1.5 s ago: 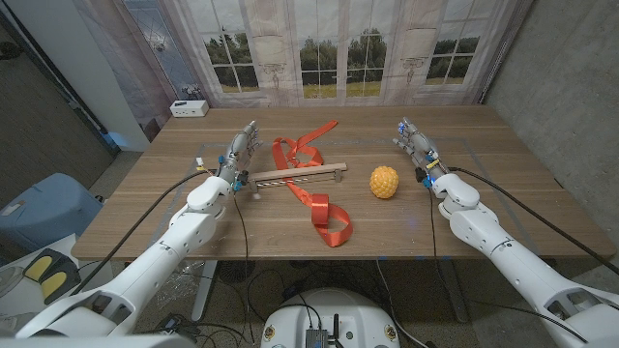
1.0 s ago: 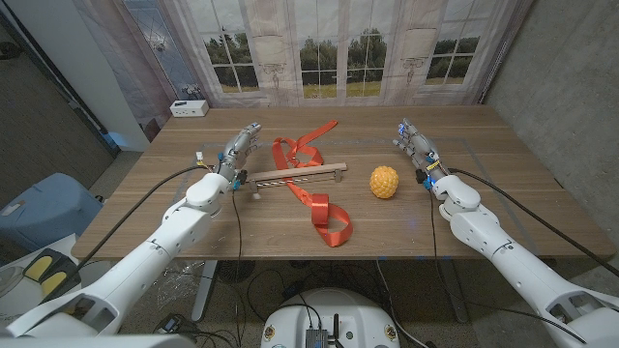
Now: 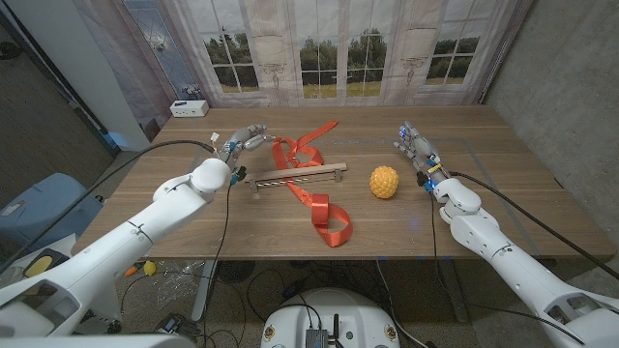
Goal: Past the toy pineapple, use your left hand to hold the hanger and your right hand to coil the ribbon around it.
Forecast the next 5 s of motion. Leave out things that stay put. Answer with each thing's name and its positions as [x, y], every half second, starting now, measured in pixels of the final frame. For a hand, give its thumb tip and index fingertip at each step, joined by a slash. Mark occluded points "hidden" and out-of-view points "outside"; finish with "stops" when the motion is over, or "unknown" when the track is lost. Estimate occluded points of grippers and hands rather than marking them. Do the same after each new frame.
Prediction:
left hand: [274, 137]/[265, 128] [275, 143]/[267, 133] [275, 150]/[269, 139] [275, 155]/[269, 145] [274, 160]/[269, 150] [273, 166]/[269, 154] [271, 171]/[271, 158] [270, 175]/[273, 162] [270, 176]/[275, 163] stops

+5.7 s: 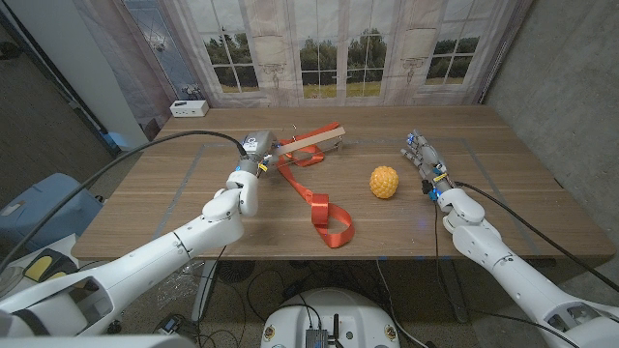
wooden clip hanger: [300, 148] [303, 138] [303, 134] [304, 133] [303, 132] [302, 131] [300, 131] [297, 130] [292, 130] [287, 130] [281, 130]
left hand: [271, 159]/[279, 146] [270, 150]/[277, 134] [269, 148]/[275, 130] [268, 147]/[274, 130] [266, 146]/[272, 130] [264, 146]/[270, 129] [263, 145]/[267, 129] [260, 145]/[265, 129] [256, 145]/[259, 129] [252, 144]/[253, 129] [247, 144]/[248, 129]
right hand: [401, 151]/[409, 137] [403, 152]/[410, 139] [404, 150]/[406, 136] [399, 149]/[396, 142] [382, 150]/[390, 141] [369, 159]/[379, 147] [355, 172]/[365, 159] [339, 185]/[350, 171] [329, 191]/[341, 177] [318, 197]/[333, 183] [311, 198]/[325, 184]

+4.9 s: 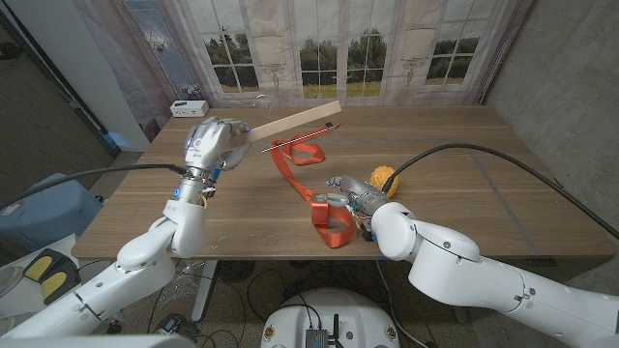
wooden clip hanger: [282, 130] [278, 130] [274, 130] [273, 130] stops
red satin ribbon: [313, 185] [313, 185] [313, 185] [313, 185] [312, 185] [311, 186] [309, 188] [312, 188] [316, 180] [318, 160] [323, 151]
right hand: [312, 198]/[327, 184] [304, 198]/[320, 184] [298, 198]/[313, 183] [298, 186]/[314, 168] [302, 189]/[316, 170] [307, 208]/[316, 188] [312, 227]/[316, 206] [317, 221]/[324, 200] [327, 186]/[332, 168] [341, 142]/[343, 125] [350, 115]/[354, 99]

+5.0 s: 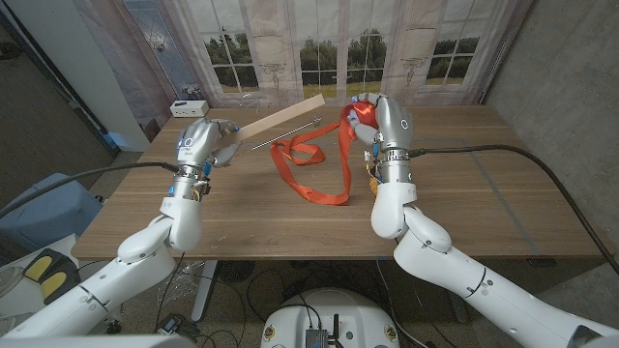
wooden clip hanger: [269, 128] [272, 125] [277, 126] [283, 130] [287, 127] [292, 124] [297, 116] [303, 103] [307, 93] [310, 86] [312, 87]
red satin ribbon: [323, 151] [326, 136] [327, 124] [325, 118] [325, 120] [325, 121] [328, 126] [333, 129] [333, 126] [333, 122] [334, 119]
left hand: [239, 143]/[238, 128] [242, 142]/[241, 128] [247, 143]/[246, 128] [252, 145]/[252, 130] [257, 141]/[257, 126] [261, 137]/[263, 121] [266, 128]/[268, 112] [269, 115]/[271, 99] [271, 106]/[273, 89] stops
right hand: [350, 115]/[354, 99] [359, 91]/[362, 75] [356, 73]/[360, 55] [346, 64]/[348, 46] [345, 72]/[346, 52] [343, 80]/[344, 58] [350, 100]/[352, 78] [360, 129]/[363, 108] [362, 143]/[366, 124] [362, 148]/[365, 130] [361, 139]/[364, 123]

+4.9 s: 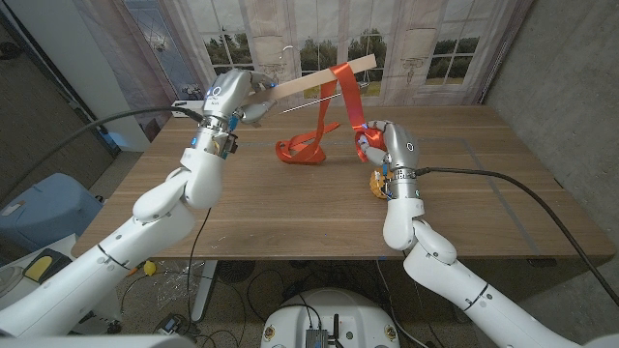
wooden clip hanger: [311, 86] [312, 90] [312, 95] [310, 108] [305, 121] [298, 133] [291, 139] [287, 136] [287, 130] [291, 116] [294, 96]
red satin ribbon: [334, 120] [333, 115] [327, 118] [326, 120] [325, 121] [323, 122] [320, 120] [320, 118] [324, 114] [332, 107] [341, 105]
left hand: [274, 102]/[275, 85] [276, 107]/[277, 90] [277, 114]/[277, 96] [275, 124]/[274, 107] [271, 134]/[270, 117] [265, 141]/[267, 126] [262, 144]/[265, 131] [261, 137]/[262, 124] [263, 131]/[264, 118] [266, 119]/[267, 106] [269, 102]/[271, 87]
right hand: [362, 142]/[365, 126] [360, 125]/[362, 110] [357, 108]/[363, 93] [356, 93]/[361, 78] [355, 78]/[358, 65] [352, 66]/[355, 52] [345, 53]/[348, 40] [346, 54]/[347, 37] [355, 55]/[357, 37] [372, 63]/[376, 42] [388, 82]/[394, 61]

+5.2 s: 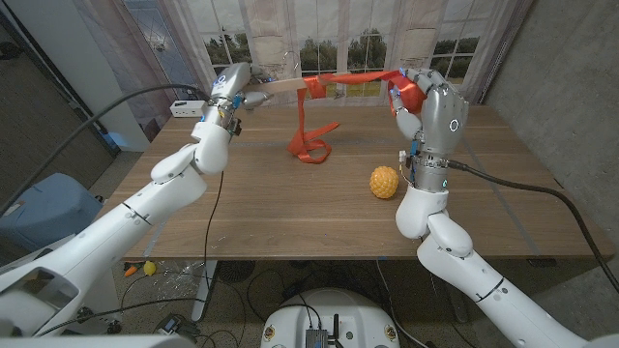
wooden clip hanger: [295, 87] [301, 75] [309, 71] [315, 74] [320, 82] [321, 94] [318, 106] [314, 117] [308, 128] [302, 133] [300, 130]
left hand: [271, 95]/[273, 79] [278, 86]/[278, 68] [282, 81]/[280, 64] [287, 84]/[284, 66] [289, 91]/[287, 72] [288, 101]/[288, 84] [285, 113]/[287, 96] [282, 123]/[284, 108] [279, 133]/[282, 118] [276, 138]/[279, 124] [275, 135]/[278, 121]
right hand: [394, 92]/[401, 72] [402, 117]/[410, 98] [397, 132]/[402, 116] [391, 138]/[397, 123] [389, 135]/[393, 120] [386, 121]/[390, 107] [385, 103]/[390, 88] [385, 85]/[390, 70] [379, 67]/[381, 51] [370, 52]/[370, 35] [368, 49]/[368, 31]

